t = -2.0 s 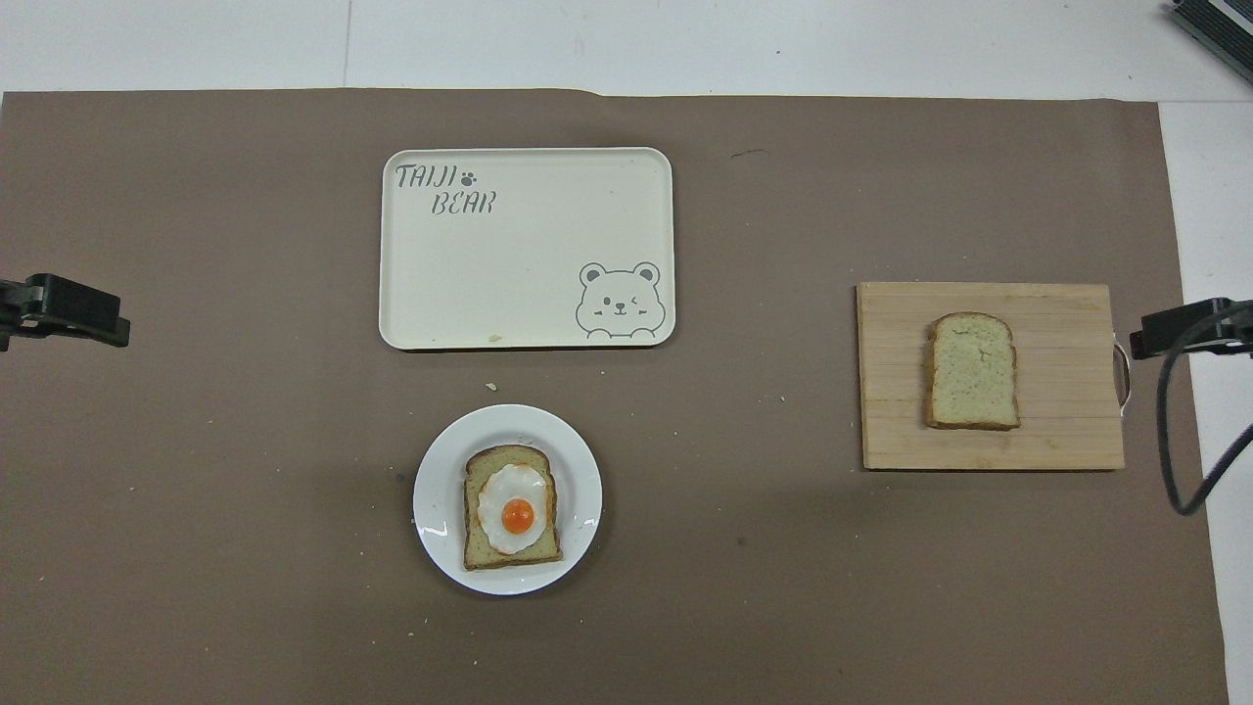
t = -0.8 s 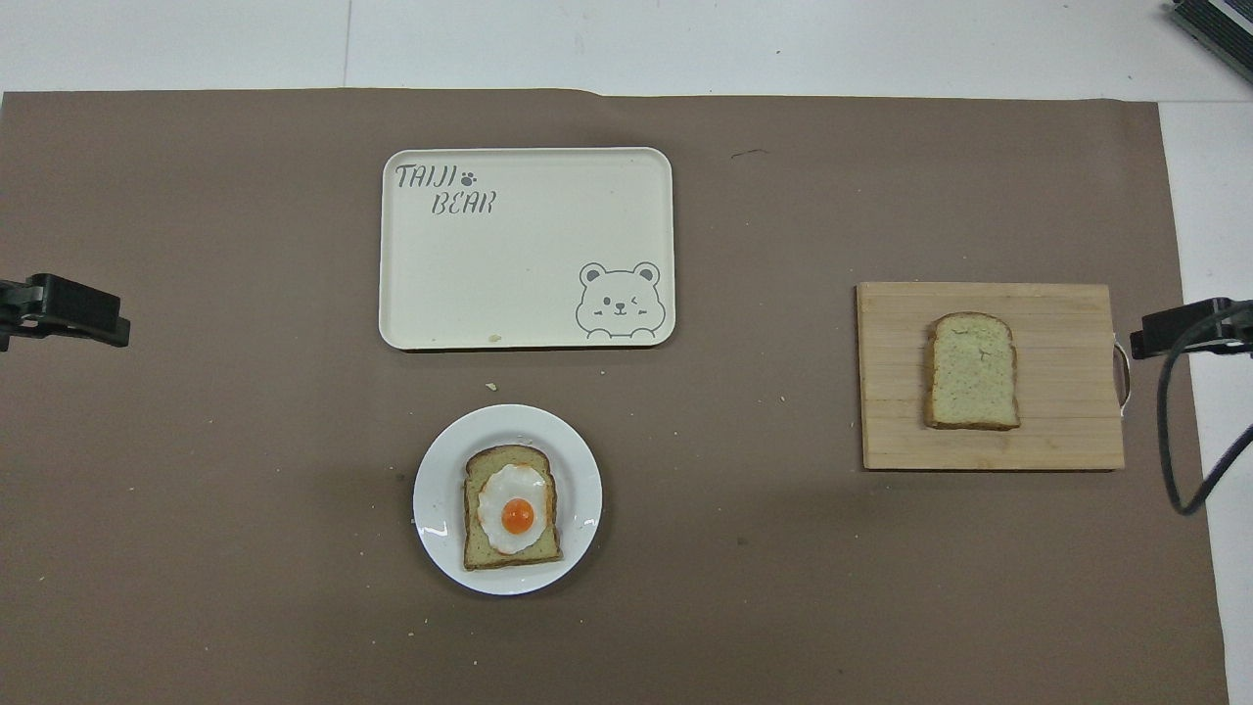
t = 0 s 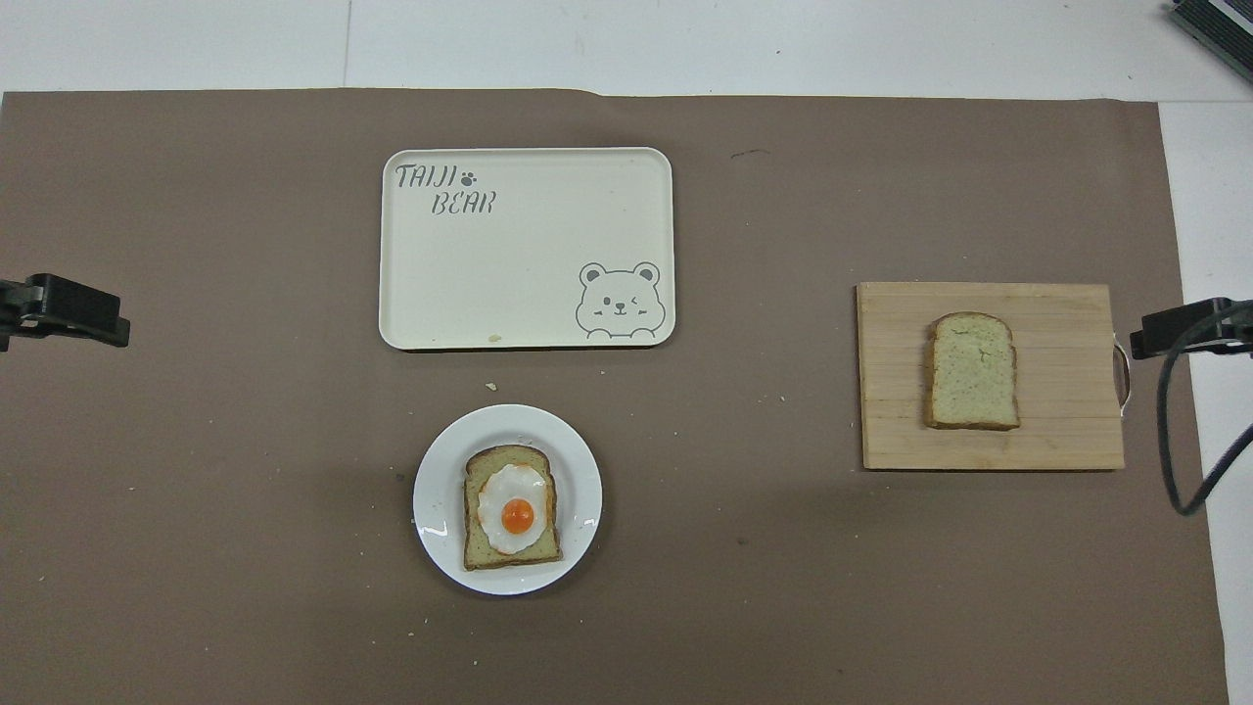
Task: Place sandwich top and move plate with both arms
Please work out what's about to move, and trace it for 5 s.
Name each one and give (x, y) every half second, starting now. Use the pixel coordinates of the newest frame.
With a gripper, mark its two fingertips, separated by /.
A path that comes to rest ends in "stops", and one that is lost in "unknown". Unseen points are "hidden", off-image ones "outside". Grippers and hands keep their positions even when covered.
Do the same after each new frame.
robot's right gripper: (1251, 344)/(1141, 345) (1251, 344)/(1141, 345) (1251, 344)/(1141, 345) (1246, 317)/(1137, 318) (1147, 318)/(1055, 319) (1065, 316)/(987, 315) (1063, 344)/(994, 347) (1031, 362)/(969, 365) (1010, 364)/(972, 365) (1001, 363)/(995, 364) (1000, 362)/(996, 362)

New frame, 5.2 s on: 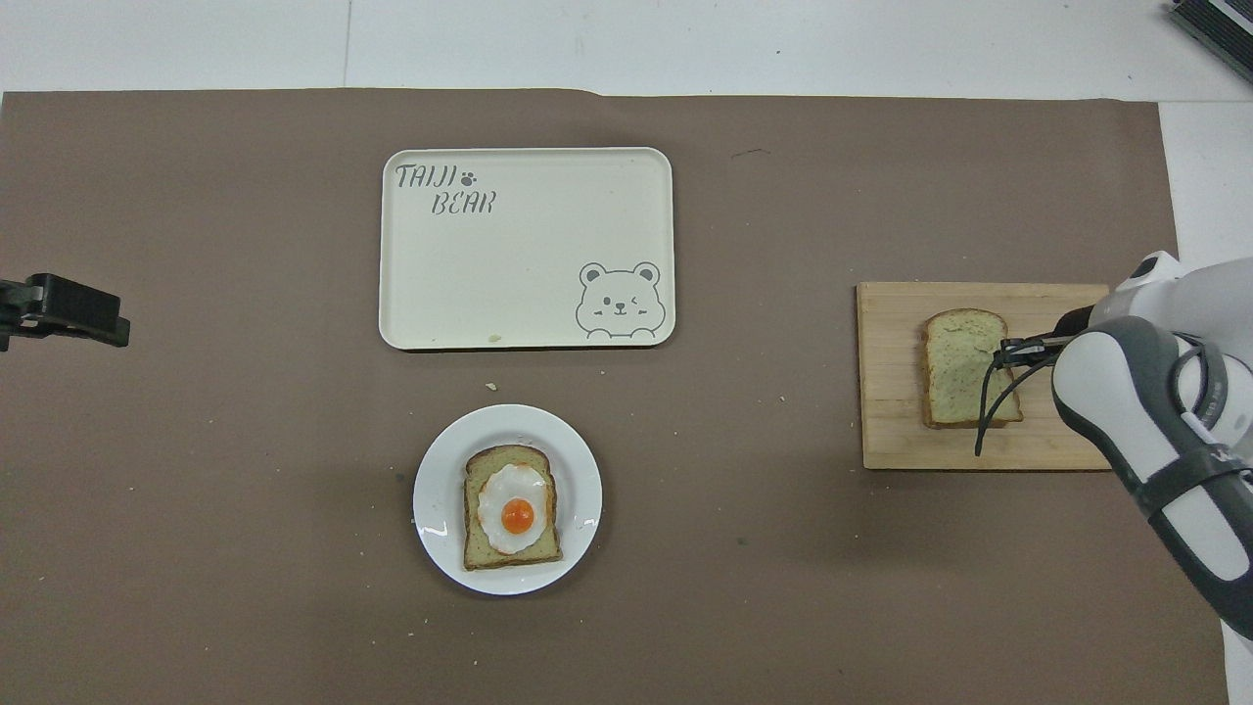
plain bread slice: (969, 368) (946, 353) (855, 369) (727, 398) (636, 434) (546, 471) (494, 497) stops
robot's right gripper: (1001, 358)/(996, 358) (1010, 340)/(1006, 340) (900, 353)/(896, 353) (768, 383)/(764, 384) (674, 418)/(670, 419) (588, 459)/(583, 460) (526, 487)/(521, 488) (525, 486)/(521, 487) (534, 487)/(527, 488) (577, 454)/(520, 461) (676, 381)/(607, 396)

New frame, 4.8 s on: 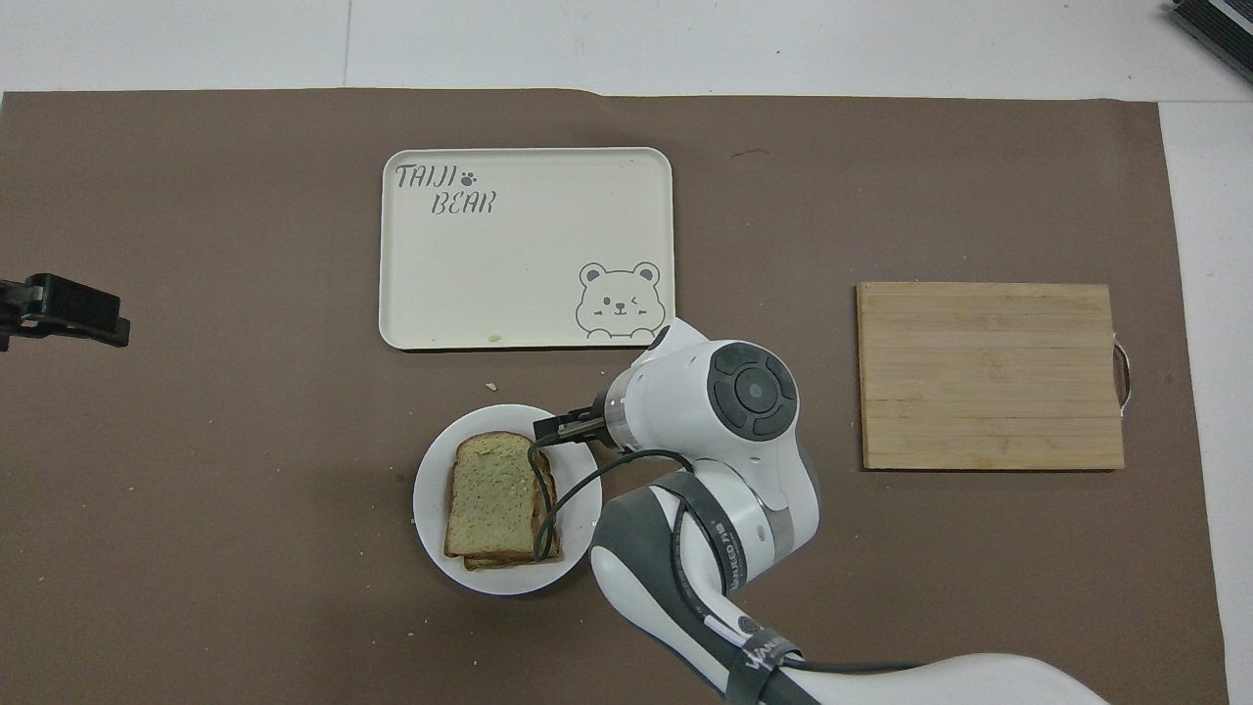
plain bread slice: (493, 495) (493, 495) (493, 495) (493, 495) (493, 495) (493, 495) (493, 495) (497, 495) (511, 499) (513, 491) (511, 472)
robot's left gripper: (116, 334)/(3, 340) (116, 334)/(3, 340) (93, 363)/outside (213, 393)/(132, 404) (307, 421)/(246, 428) (383, 470)/(325, 475) (426, 507)/(386, 505) (451, 519)/(430, 517) (460, 523)/(451, 522) (452, 515)/(447, 516) (442, 486)/(440, 487)
robot's right gripper: (621, 415)/(552, 429) (747, 352)/(676, 365) (813, 319)/(735, 333) (895, 305)/(806, 315) (1030, 298)/(930, 295) (1155, 310)/(1049, 292) outside/(1163, 320) (1250, 353)/(1141, 335) (1232, 351)/(1124, 334) stops

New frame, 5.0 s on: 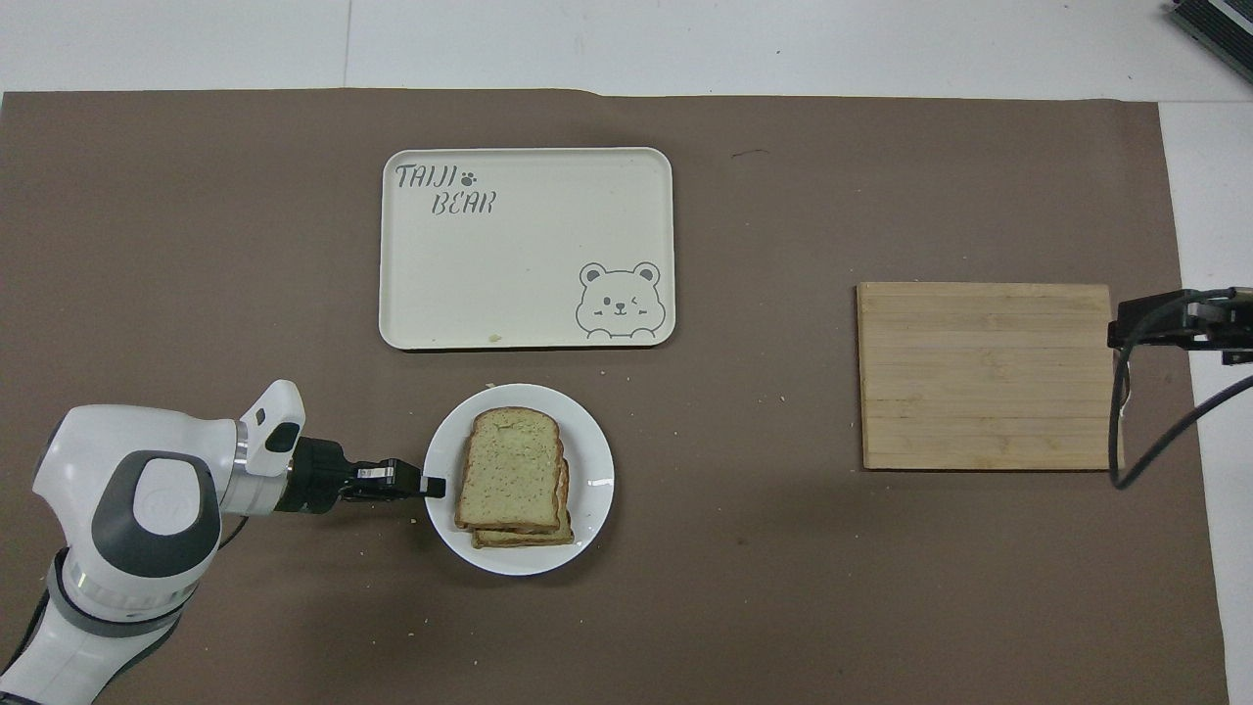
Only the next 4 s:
plain bread slice: (511, 470) (486, 397) (490, 296) (501, 251) (502, 231) stops
round white plate: (519, 480) (497, 407) (504, 305) (511, 257) (513, 237) stops
bread slice with fried egg: (521, 488) (501, 417) (509, 315) (517, 267) (519, 247) stops
robot's left gripper: (442, 484)/(440, 485) (416, 418)/(414, 419) (421, 322)/(420, 324) (436, 275)/(434, 277) (447, 254)/(441, 260) (412, 221)/(376, 248) (320, 247)/(255, 264) (197, 286)/(102, 293) (114, 325)/outside
robot's right gripper: (1224, 350)/(1116, 334) (1236, 352)/(1129, 334) (1242, 354)/(1136, 335) (1232, 353)/(1126, 335) (1232, 353)/(1126, 335) (1249, 351)/(1140, 338) outside/(1161, 354) outside/(1154, 355) outside/(1151, 355)

